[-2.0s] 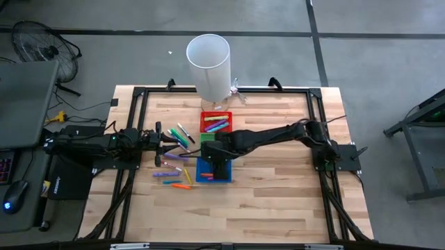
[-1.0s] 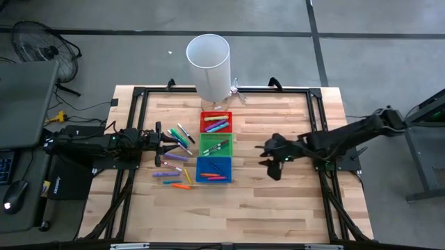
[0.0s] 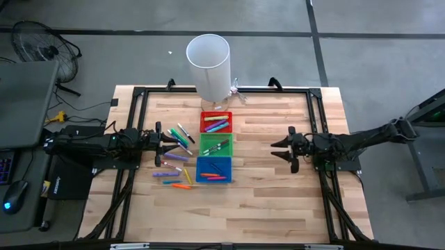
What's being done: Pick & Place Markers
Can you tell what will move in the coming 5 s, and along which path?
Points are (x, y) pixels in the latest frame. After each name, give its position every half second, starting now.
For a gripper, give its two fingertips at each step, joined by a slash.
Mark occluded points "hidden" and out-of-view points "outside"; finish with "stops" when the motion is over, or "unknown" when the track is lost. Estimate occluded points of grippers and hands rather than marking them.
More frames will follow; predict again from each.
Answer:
robot's left gripper: (180, 142)/(180, 145) (180, 142)/(180, 145) (180, 142)/(180, 145) (180, 142)/(180, 145) (180, 142)/(180, 145) (180, 142)/(180, 145) (180, 140)/(180, 144) (180, 143)/(180, 147) (178, 137)/(179, 140) (174, 127)/(176, 133) (177, 133)/(179, 142)
robot's right gripper: (270, 152)/(270, 146) (276, 154)/(275, 148) (279, 152)/(278, 146) stops

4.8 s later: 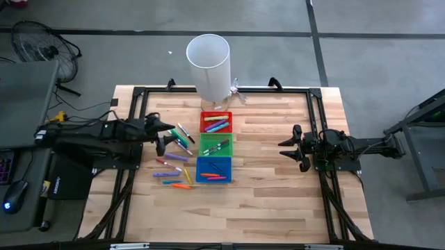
robot's left gripper: (175, 127)/(179, 136) (173, 136)/(175, 145) (173, 145)/(174, 154) (176, 148)/(175, 157) (177, 148)/(175, 157) (180, 150)/(177, 159) (179, 154)/(176, 163) (178, 156)/(176, 161) (178, 158)/(177, 159) (181, 155)/(180, 157) (190, 140)/(190, 142)

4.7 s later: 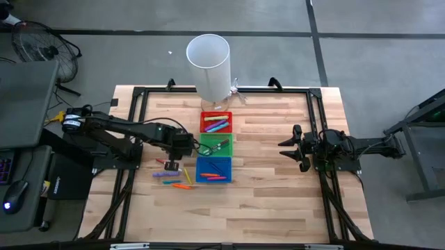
robot's left gripper: (183, 152)/(182, 155) (196, 135)/(196, 137) (210, 133)/(209, 135) (218, 123)/(218, 125) (218, 122)/(218, 124) (218, 122)/(218, 125) (217, 122)/(217, 126) (213, 127)/(213, 131) (203, 141)/(204, 145) (184, 154)/(184, 158) (164, 168)/(164, 172)

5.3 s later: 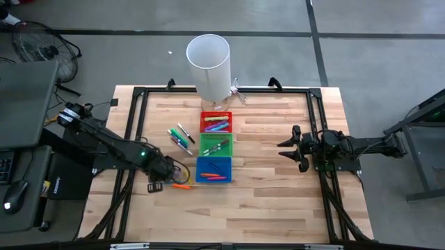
robot's left gripper: (160, 172)/(161, 176) (160, 171)/(160, 177) (164, 170)/(164, 179) (164, 170)/(163, 179) (164, 172)/(164, 179) (164, 176)/(164, 178) (164, 175)/(164, 178) (164, 175)/(164, 178) (165, 171)/(165, 173) (173, 162)/(173, 164) (190, 148)/(190, 150)

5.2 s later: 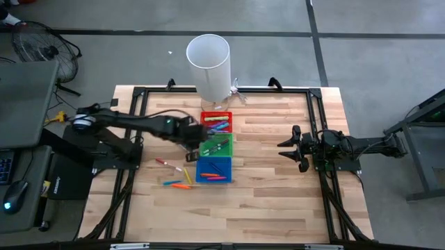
dark red capped marker: (181, 146) (181, 146) (181, 146) (181, 146) (181, 146) (181, 146) (181, 146) (181, 146) (181, 146) (180, 148) (173, 156)
robot's left gripper: (198, 139)/(199, 142) (212, 124)/(213, 127) (211, 123)/(211, 125) (210, 121)/(210, 125) (209, 126)/(209, 130) (206, 129)/(206, 134) (189, 143)/(188, 148) (186, 140)/(184, 144) stops

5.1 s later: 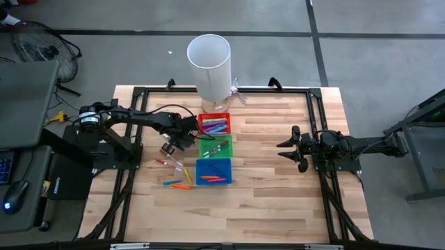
robot's left gripper: (185, 139)/(182, 142) (183, 141)/(182, 142) (183, 140)/(182, 141) (186, 135)/(185, 137) (192, 130)/(191, 132) (201, 124)/(201, 126) (212, 117)/(212, 119) (216, 118)/(216, 120) (215, 120)/(216, 122) (216, 121)/(216, 125) (213, 129)/(213, 133)

